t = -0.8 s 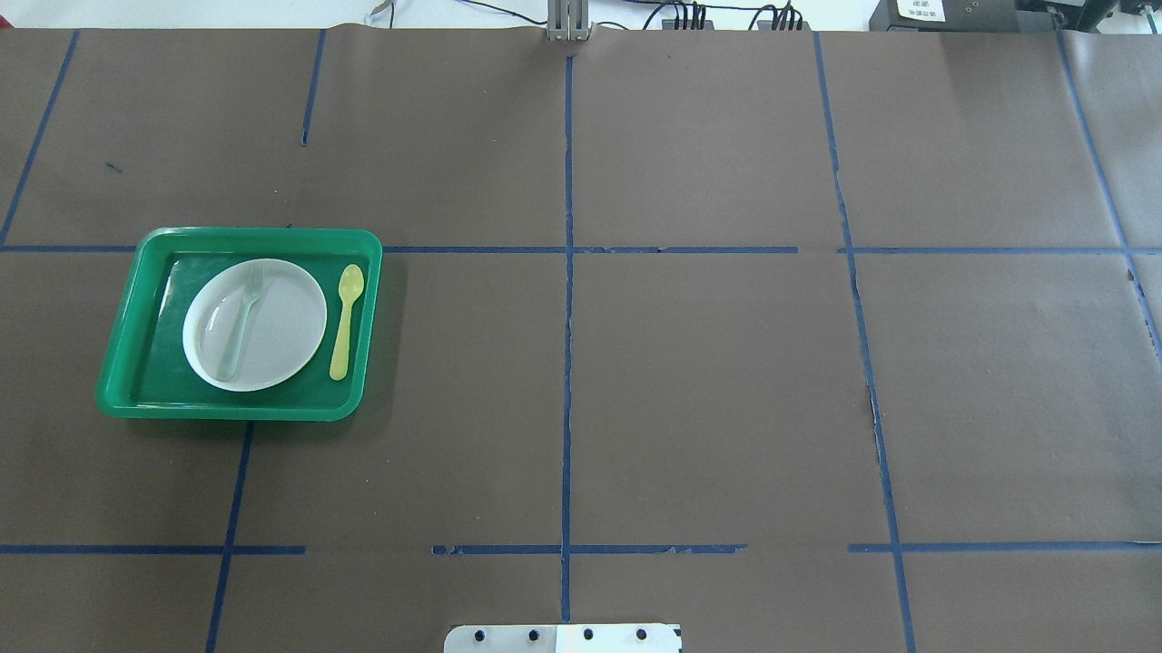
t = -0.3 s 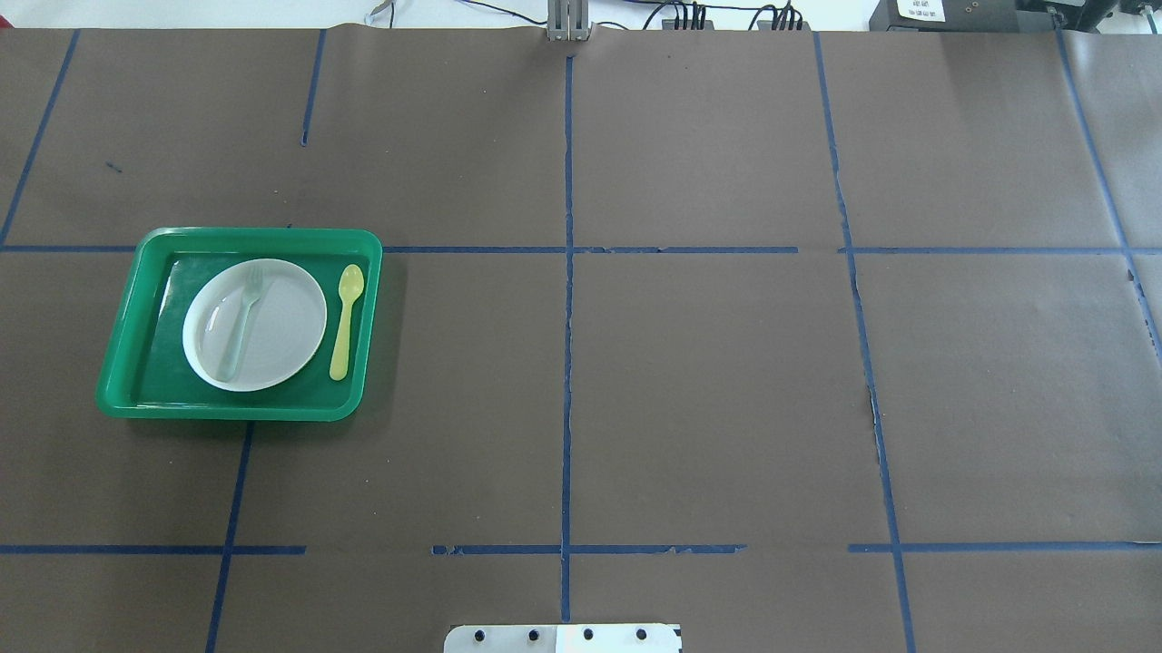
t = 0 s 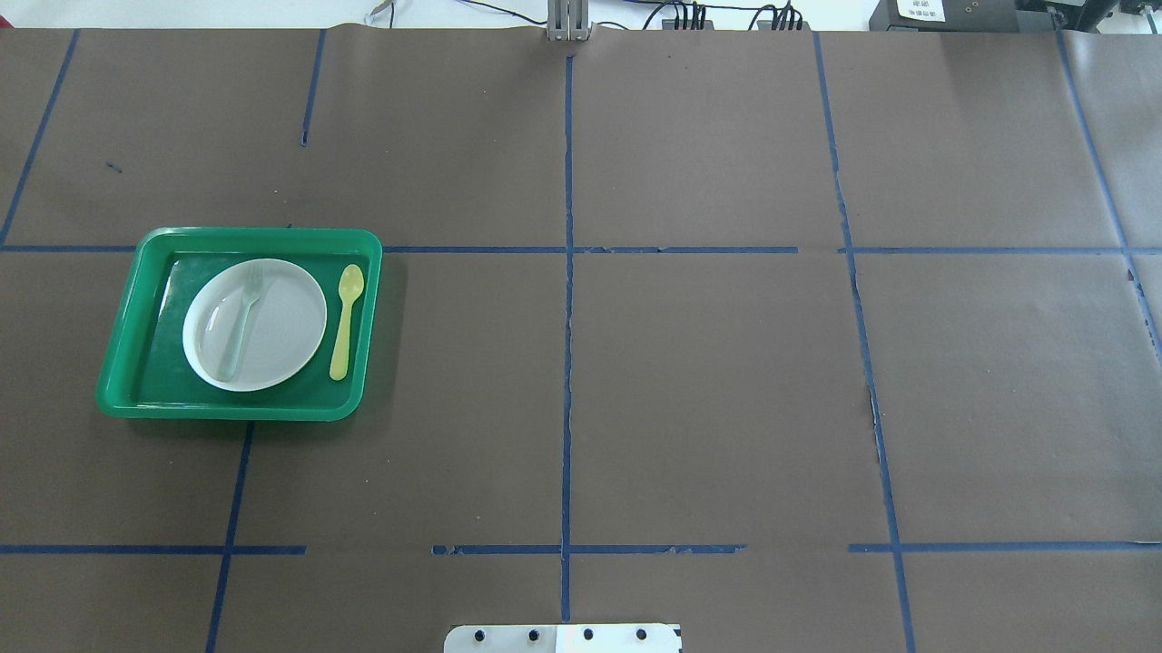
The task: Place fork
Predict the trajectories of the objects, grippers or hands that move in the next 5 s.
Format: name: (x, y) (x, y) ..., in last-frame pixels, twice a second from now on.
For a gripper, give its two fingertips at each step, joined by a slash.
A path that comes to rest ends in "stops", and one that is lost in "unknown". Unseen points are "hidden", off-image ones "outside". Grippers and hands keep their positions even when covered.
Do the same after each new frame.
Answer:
pale green plastic fork: (243, 323) (243, 323) (243, 323) (243, 323) (243, 323) (243, 323) (243, 323) (241, 323) (236, 323) (230, 319) (202, 294)
robot's left gripper: outside outside (45, 247)/(117, 257) (167, 286)/(229, 291) (205, 319)/(252, 324) (208, 330)/(255, 336) (207, 333)/(254, 339) (219, 337)/(244, 340) (219, 337)/(243, 340) (224, 339)/(237, 341) (209, 329)/(224, 330)

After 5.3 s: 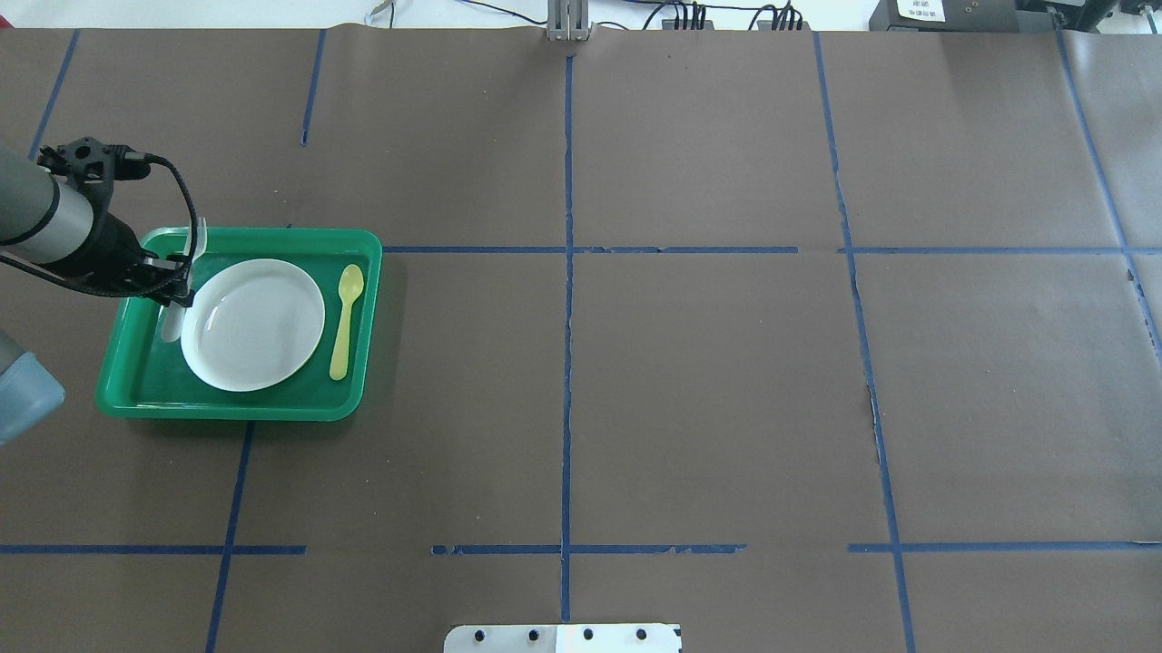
pale green plastic fork: (185, 279) (157, 281) (151, 289) (150, 291) (150, 300) (155, 306) (162, 309) stops
robot's left gripper: (176, 301)/(191, 301) (146, 299)/(161, 299) (141, 308)/(156, 307) (141, 308)/(155, 308) (137, 318)/(152, 318) (145, 326)/(160, 326) (107, 323)/(175, 322) outside/(64, 287) outside outside outside

